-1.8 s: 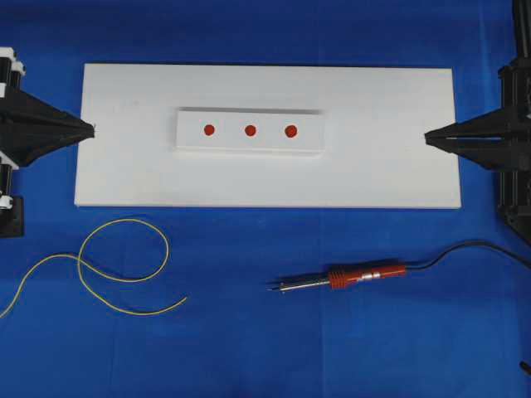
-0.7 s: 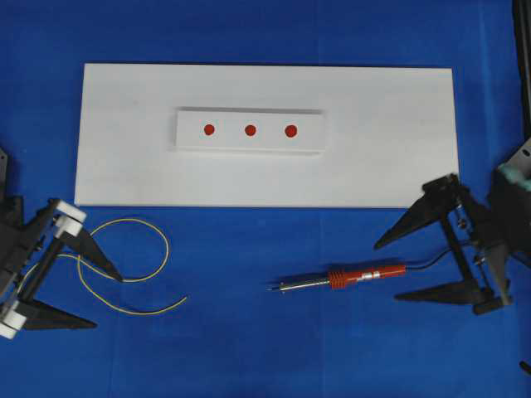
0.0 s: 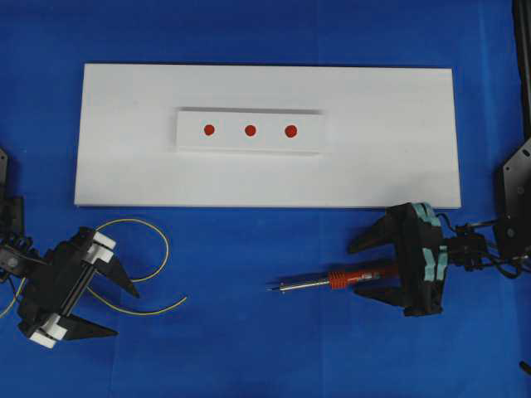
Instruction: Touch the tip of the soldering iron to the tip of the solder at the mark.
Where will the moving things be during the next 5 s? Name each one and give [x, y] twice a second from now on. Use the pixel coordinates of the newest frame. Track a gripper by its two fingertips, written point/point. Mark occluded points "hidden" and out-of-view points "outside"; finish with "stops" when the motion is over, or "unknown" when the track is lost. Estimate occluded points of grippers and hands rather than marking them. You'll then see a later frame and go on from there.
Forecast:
yellow solder wire: [101, 273] [102, 274] [102, 275] [105, 283] [103, 281] [107, 272] [111, 256] [112, 221] [110, 214] [108, 214] [107, 218]
red-handled soldering iron: [345, 278] [344, 276] [344, 276] [345, 290] [359, 277] [360, 248] [356, 197] [359, 124] [361, 117] stops
robot's left gripper: [134, 296]/[107, 339] [129, 302]/[111, 332] [124, 315]/[121, 319] [135, 327]/[132, 332] [132, 322]/[130, 327] [140, 301]/[138, 306] [175, 223]/[174, 229] [181, 145]/[181, 150] [177, 131]/[178, 136] [177, 143]/[178, 148] [172, 160]/[172, 165]
robot's right gripper: [360, 296]/[356, 249] [359, 299]/[354, 257] [356, 281]/[355, 274] [354, 293]/[352, 286] [374, 286]/[372, 279] [378, 270]/[376, 262] [367, 204]/[367, 196] [367, 133]/[369, 126] [370, 125]/[372, 119] stops

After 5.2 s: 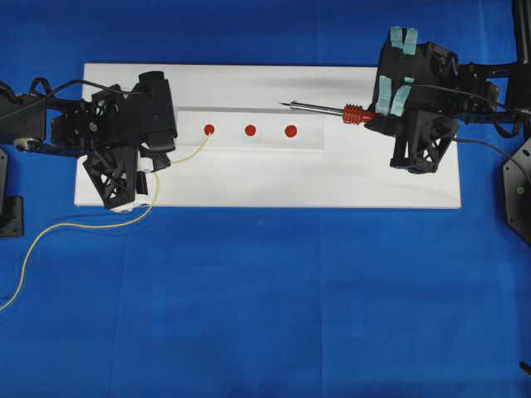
red-handled soldering iron: [360, 115] [354, 115] [324, 121] [295, 125] [282, 127] [281, 128] [282, 129] [282, 129] [282, 129] [282, 129] [292, 127]
robot's left gripper: [170, 163]/[170, 167] [169, 161]/[170, 165] [169, 161]/[170, 165] [169, 161]/[170, 165] [169, 161]/[170, 165] [169, 161]/[170, 165] [169, 161]/[170, 165] [169, 161]/[170, 165] [169, 161]/[170, 166] [169, 161]/[170, 166] [159, 157]/[160, 161]
robot's right gripper: [368, 124]/[370, 118] [363, 125]/[364, 118] [335, 124]/[337, 117] [296, 132]/[297, 125] [288, 133]/[289, 126] stops

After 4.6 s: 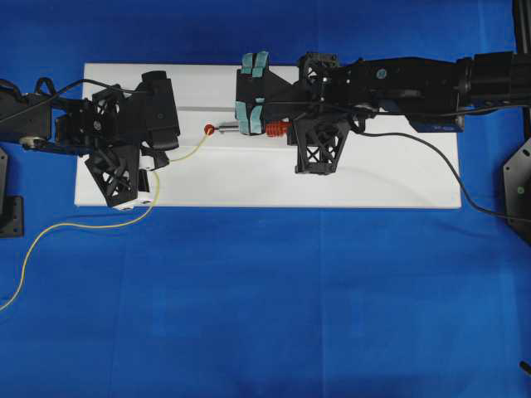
yellow solder wire: [107, 220] [103, 218] [100, 216] [98, 215] [103, 214] [116, 209] [121, 209] stops
red-handled soldering iron: [282, 129] [295, 126] [308, 124] [321, 122] [336, 123] [337, 124] [337, 126] [333, 128] [328, 130] [325, 132] [324, 133]
robot's left gripper: [169, 161]/[169, 165] [150, 158]/[150, 162] [138, 156]/[138, 161] [137, 157]/[138, 162] [158, 156]/[158, 161] [209, 160]/[210, 165] [218, 162]/[219, 166] stops
robot's right gripper: [290, 135]/[291, 128] [290, 135]/[291, 128] [292, 134]/[293, 128] [338, 130]/[340, 123] [345, 130]/[347, 123] [346, 131]/[347, 124] [346, 132]/[348, 125] [336, 135]/[338, 129] [333, 139]/[334, 133] stops

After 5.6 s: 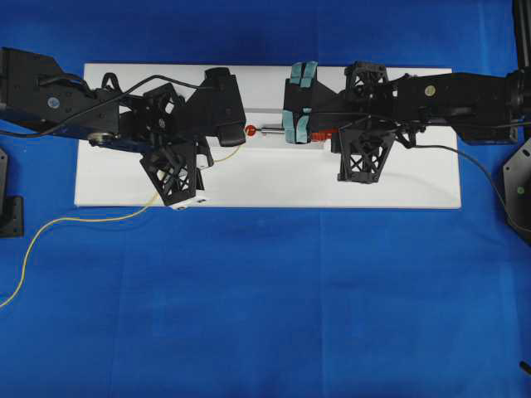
yellow solder wire: [122, 209] [122, 209] [122, 209] [115, 212] [106, 216] [108, 214] [120, 208] [131, 201] [140, 199] stops
red-handled soldering iron: [324, 133] [324, 133] [324, 133] [324, 133] [328, 132] [349, 129] [364, 129] [378, 130] [378, 131] [376, 133] [373, 135]
robot's left gripper: [216, 161]/[217, 165] [216, 161]/[217, 166] [216, 161]/[217, 165] [198, 156]/[199, 161] [173, 155]/[174, 160] [174, 155]/[175, 160] [184, 155]/[184, 160] [239, 159]/[240, 164] [257, 164]/[258, 169] stops
robot's right gripper: [335, 141]/[336, 134] [335, 141]/[336, 135] [336, 141]/[337, 134] [335, 141]/[337, 134] [336, 141]/[337, 134] [369, 137]/[370, 131] [387, 139]/[389, 132] [387, 139]/[389, 132] [388, 140]/[390, 133] [386, 141]/[387, 135] [381, 144]/[383, 138]

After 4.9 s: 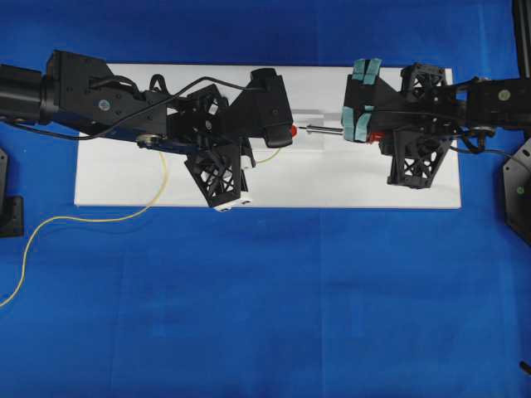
yellow solder wire: [142, 199] [142, 199] [143, 199] [143, 199] [143, 199] [143, 199] [140, 199] [133, 198] [128, 201] [123, 204] [118, 223]
red-handled soldering iron: [374, 134] [368, 138] [368, 138] [368, 138] [368, 138] [368, 138] [368, 138] [369, 137] [381, 132] [393, 127] [386, 155]
robot's left gripper: [259, 162]/[260, 167] [259, 162]/[260, 167] [259, 162]/[260, 167] [260, 161]/[261, 166] [260, 161]/[261, 166] [260, 161]/[261, 166] [260, 161]/[261, 166] [240, 153]/[241, 158] [224, 152]/[225, 157] [218, 152]/[219, 156] [211, 169]/[212, 174]
robot's right gripper: [382, 143]/[384, 137] [377, 146]/[379, 140] [377, 146]/[379, 140] [377, 147]/[379, 140] [377, 146]/[379, 140] [377, 147]/[379, 140] [377, 147]/[379, 140] [377, 147]/[379, 140] [377, 146]/[379, 139] [406, 136]/[408, 129] [394, 148]/[396, 142]

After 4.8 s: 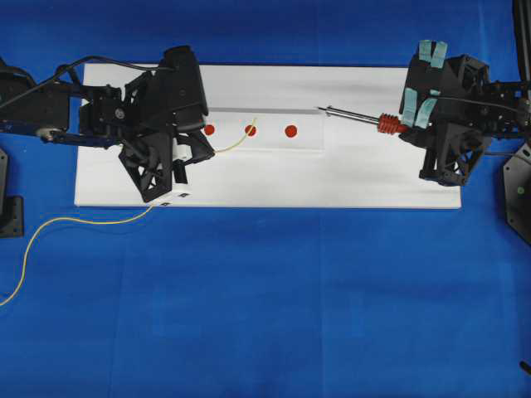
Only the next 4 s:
yellow solder wire: [122, 205] [113, 247] [119, 264] [117, 265] [115, 265] [112, 261] stops
red-handled soldering iron: [396, 125] [372, 195] [353, 268] [340, 282] [329, 293] stops
robot's left gripper: [215, 152]/[216, 157] [194, 235]/[193, 241] [164, 300]/[162, 305] [162, 308]/[161, 313] [171, 294]/[157, 332] [180, 261]/[162, 314] [150, 167]/[138, 224] [88, 143]/[80, 199] [78, 153]/[70, 205]
robot's right gripper: [403, 135]/[405, 129] [382, 205]/[382, 197] [364, 273]/[364, 266] [341, 297]/[340, 290] [342, 322]/[335, 276] [356, 303]/[345, 246] [401, 204]/[399, 142] [440, 193]/[439, 136] [431, 200]/[431, 149]

